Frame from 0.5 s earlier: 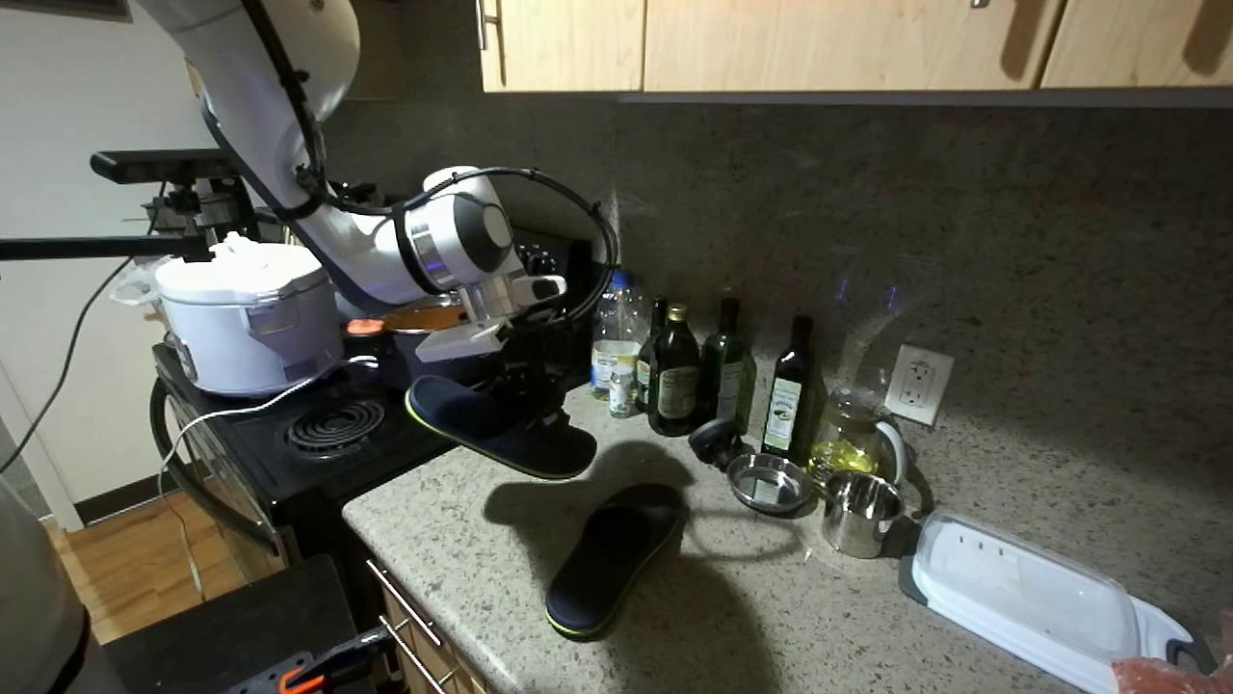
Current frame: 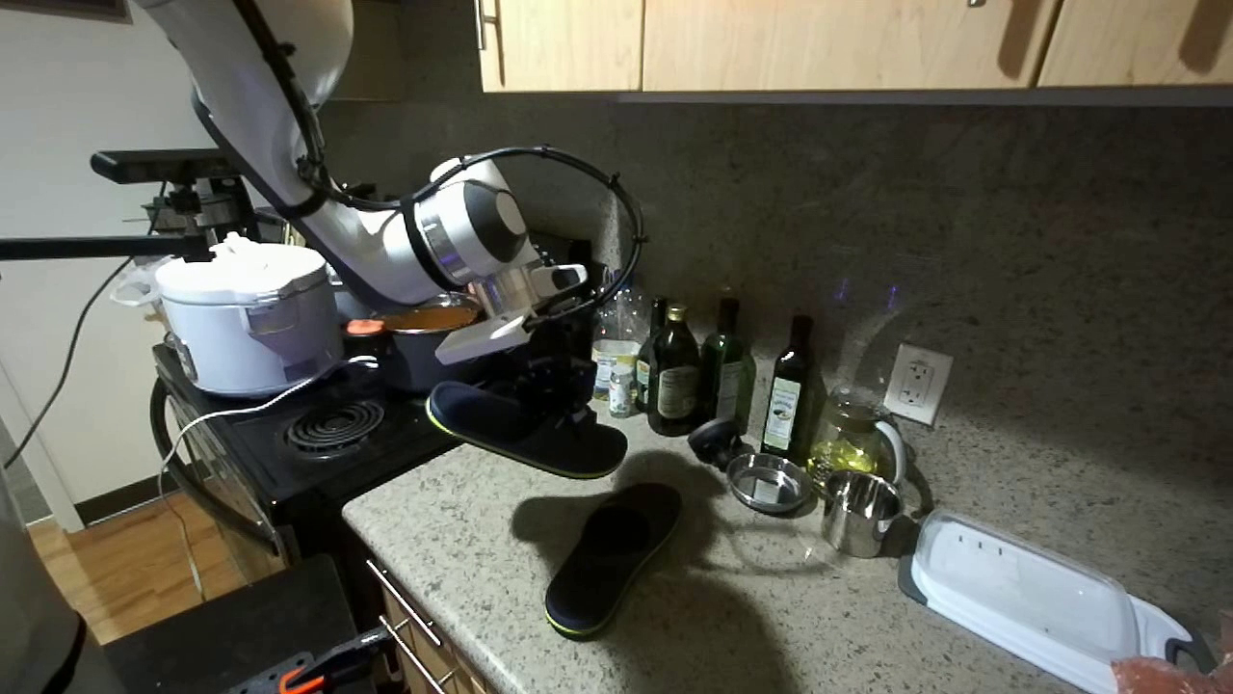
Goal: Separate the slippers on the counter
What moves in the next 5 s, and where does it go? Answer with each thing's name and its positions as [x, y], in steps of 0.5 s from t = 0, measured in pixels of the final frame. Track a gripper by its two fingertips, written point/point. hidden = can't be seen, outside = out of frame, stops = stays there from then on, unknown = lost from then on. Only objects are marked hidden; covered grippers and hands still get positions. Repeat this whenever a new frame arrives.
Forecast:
navy slipper with green trim: [528, 428] [545, 433] [562, 439] [584, 449] [625, 480] [630, 523] [630, 526] [655, 519] [667, 539] [664, 557] [678, 578]
gripper: [581, 435]/[576, 435] [577, 436]/[572, 437] [610, 423]/[604, 425] [648, 434]/[642, 437] [691, 456]/[684, 460] [694, 499]/[687, 502] [693, 502]/[687, 506] [706, 479]/[701, 485] [716, 490]/[712, 495] [709, 517]/[704, 522] [726, 535]/[721, 539]

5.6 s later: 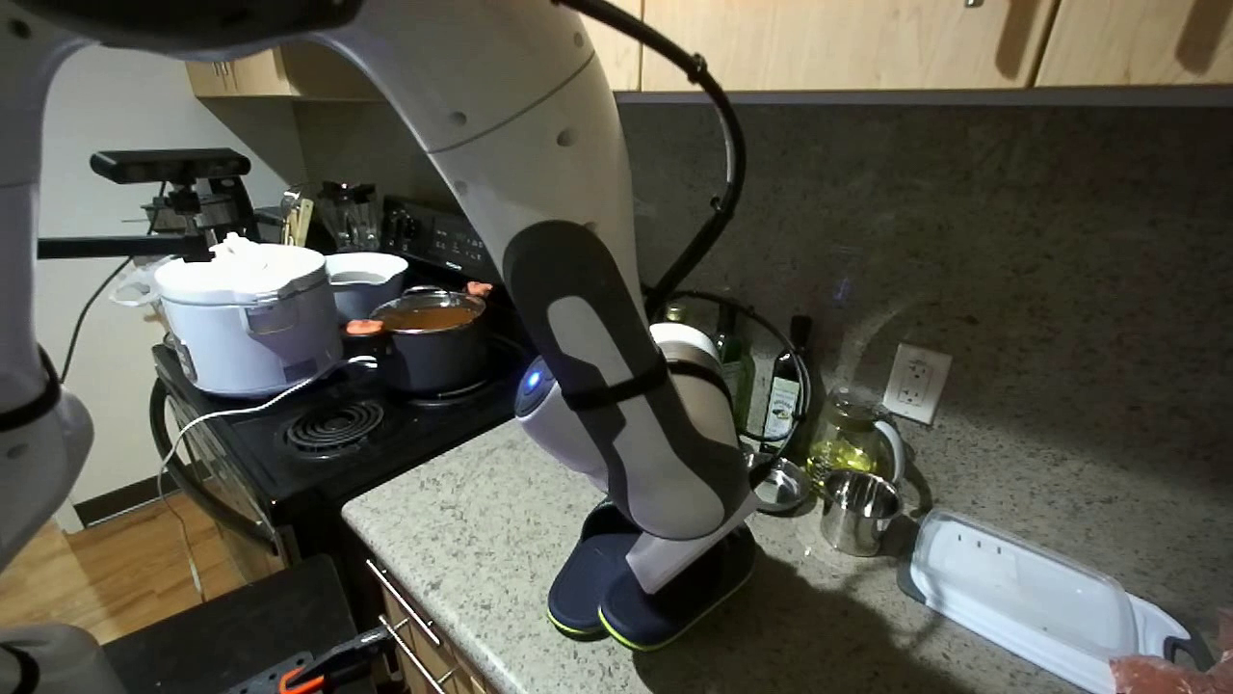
gripper: [728, 537]/[723, 542] [714, 541]/[709, 545] [698, 535]/[693, 539] [699, 542]/[694, 546] [717, 531]/[713, 536] [707, 535]/[703, 540] [718, 505]/[690, 539] [694, 462]/[648, 511] [640, 473]/[583, 510] [595, 461]/[533, 483] [561, 450]/[501, 462]

